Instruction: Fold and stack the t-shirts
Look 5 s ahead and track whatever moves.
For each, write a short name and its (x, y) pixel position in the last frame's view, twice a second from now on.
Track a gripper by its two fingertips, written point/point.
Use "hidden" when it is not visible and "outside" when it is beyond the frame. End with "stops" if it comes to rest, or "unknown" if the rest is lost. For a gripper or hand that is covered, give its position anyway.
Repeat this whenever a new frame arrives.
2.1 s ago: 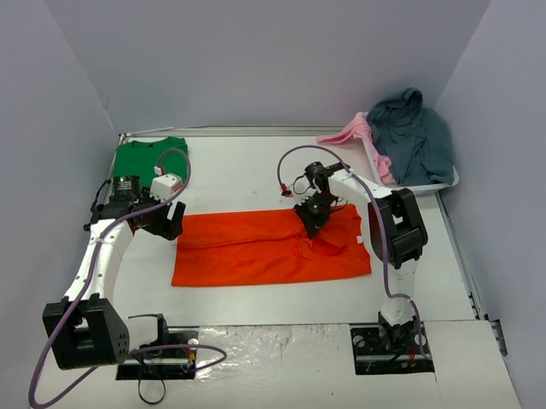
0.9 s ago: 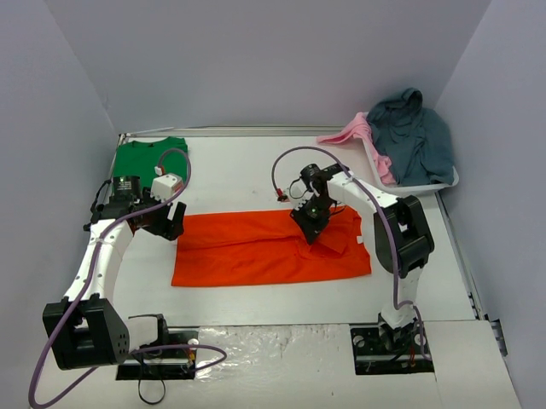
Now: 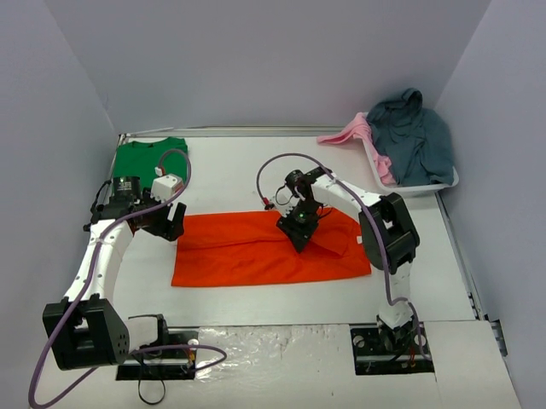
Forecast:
robot's left gripper: (163, 223)/(182, 232) (162, 223)/(181, 232) (163, 224)/(181, 233) (163, 224)/(182, 233) (163, 224)/(182, 233) (163, 224)/(182, 234) (173, 228)/(183, 234) (196, 232)/(196, 232) (198, 231)/(198, 231) (195, 233)/(195, 233) (189, 248)/(189, 248)
robot's right gripper: (299, 253)/(302, 248) (297, 262)/(300, 257) (297, 245)/(300, 239) (307, 228)/(307, 228) (307, 246)/(307, 246) (308, 250)/(308, 250) (334, 241)/(334, 241) (344, 252)/(344, 252) (351, 253)/(351, 253) (349, 248)/(349, 248) (342, 228)/(342, 228)

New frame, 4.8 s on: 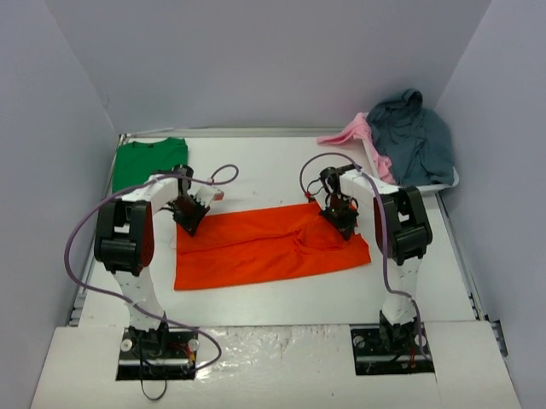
orange t-shirt: (270, 245) (263, 235) (257, 229) (254, 228) (254, 228) (254, 228) (254, 228) (255, 221) (255, 212) (246, 215) (247, 213)
robot's left gripper: (193, 236)/(193, 236) (188, 258)/(188, 258) (186, 241)/(186, 241) (163, 220)/(163, 220) (162, 216)/(162, 216) (152, 216)/(152, 216) (152, 219)/(152, 219) (152, 220)/(152, 220) (151, 220)/(151, 220) (150, 220)/(150, 220) (143, 218)/(153, 220)
robot's right gripper: (346, 240)/(346, 240) (331, 202)/(331, 202) (303, 172)/(303, 172) (282, 155)/(282, 155) (314, 154)/(314, 154) (316, 189)/(316, 189) (319, 204)/(319, 204) (311, 191)/(311, 191) (302, 162)/(302, 162) (274, 166)/(274, 166) (281, 161)/(284, 157)

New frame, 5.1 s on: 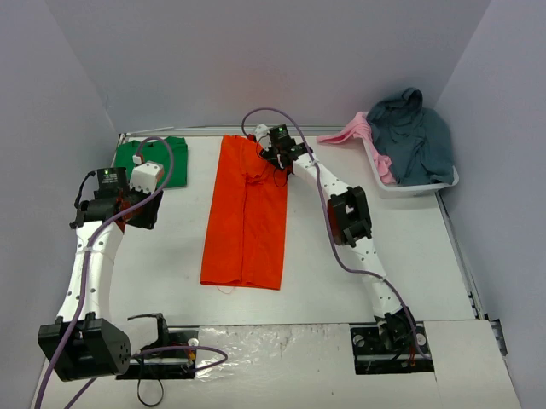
orange t-shirt: (247, 212) (247, 212) (247, 212) (247, 212) (247, 212) (248, 211) (252, 204) (251, 198) stops
robot's left gripper: (143, 217)/(154, 220) (152, 215)/(163, 219) (151, 222)/(169, 229) (160, 228)/(176, 237) (158, 227)/(175, 237) (157, 227)/(175, 237) (157, 228)/(175, 237) (162, 228)/(179, 238) (162, 218)/(186, 235) (160, 201)/(187, 217) (188, 232)/(206, 254)
robot's right gripper: (281, 161)/(287, 153) (291, 148)/(291, 148) (285, 243)/(285, 243) (279, 251)/(279, 251) (267, 254)/(267, 254) (264, 250)/(264, 250) (272, 239)/(272, 239) (270, 228)/(270, 228) (273, 217)/(279, 205) (342, 210)/(364, 188) (341, 226)/(362, 209)

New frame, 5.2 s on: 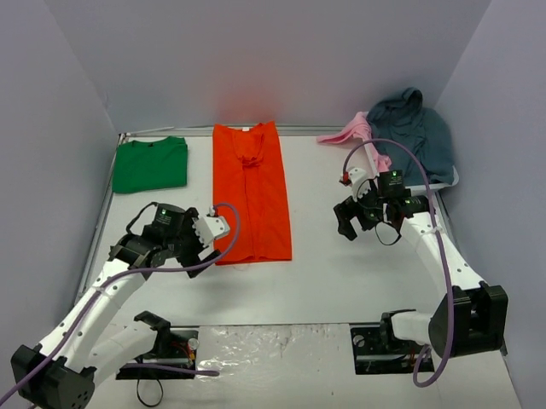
robot's left gripper: (193, 237)/(208, 263) (200, 244)/(209, 272) (212, 242)/(219, 271) (213, 247)/(220, 275) (213, 246)/(219, 270) (216, 253)/(218, 261) (214, 260)/(214, 260) (216, 257)/(216, 257) (217, 261)/(217, 261) stops
robot's right gripper: (340, 231)/(360, 215) (344, 232)/(365, 216) (347, 232)/(368, 217) (348, 232)/(369, 217) (348, 233)/(369, 218) (348, 232)/(369, 218) (346, 233)/(367, 219) (315, 240)/(327, 222) (295, 265)/(296, 243) (287, 269)/(286, 252) (282, 273)/(280, 258)

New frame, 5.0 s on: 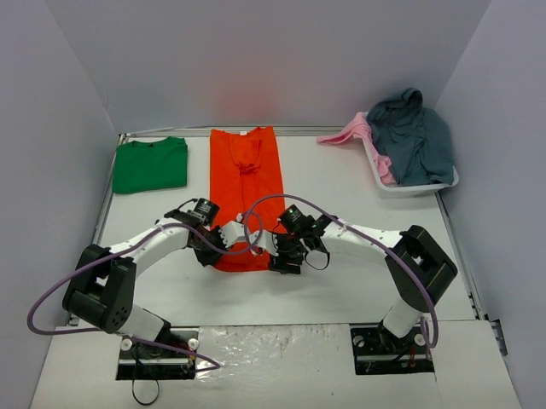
orange t-shirt: (247, 201) (247, 201) (247, 201) (247, 201) (247, 201) (248, 202) (249, 207) (247, 214) (247, 220) (247, 214) (247, 209)
robot's left gripper: (215, 265)/(215, 265) (216, 265)/(216, 265) (215, 263)/(215, 263) (216, 264)/(216, 264) (215, 262)/(215, 262) (215, 263)/(215, 263) (215, 271)/(215, 271) (211, 281)/(211, 281) (216, 279)/(216, 279) (216, 266)/(216, 266) (212, 263)/(212, 263)
robot's right gripper: (282, 273)/(281, 258) (281, 271)/(280, 265) (284, 271)/(284, 270) (287, 278)/(286, 266) (284, 269)/(284, 265) (285, 266)/(285, 266) (293, 271)/(293, 271) (295, 277)/(295, 277) (294, 279)/(294, 279) (289, 258)/(289, 258) (287, 233)/(287, 233)

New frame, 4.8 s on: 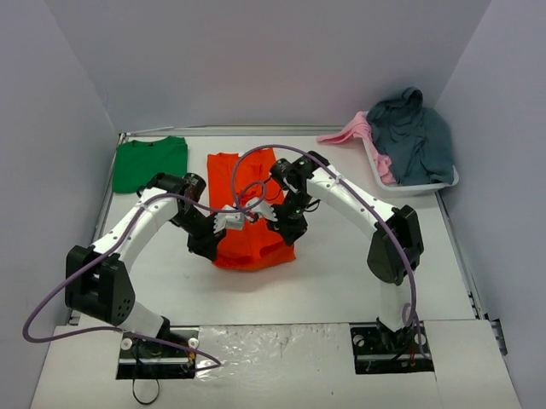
robot's left gripper: (215, 262)/(215, 262) (209, 256)/(209, 256) (212, 226)/(212, 226) (212, 219)/(212, 223) (200, 203)/(207, 222) (205, 233)/(212, 259) (196, 227)/(209, 251) (191, 227)/(205, 251) (190, 227)/(205, 251) (193, 230)/(206, 253) (201, 245)/(211, 269)
robot's right gripper: (287, 246)/(287, 246) (282, 225)/(282, 225) (279, 204)/(279, 204) (276, 202)/(276, 197) (277, 198)/(281, 184) (280, 208)/(284, 191) (294, 241)/(295, 224) (293, 248)/(293, 232) (290, 249)/(290, 236) (288, 238)/(288, 238) (298, 251)/(298, 251)

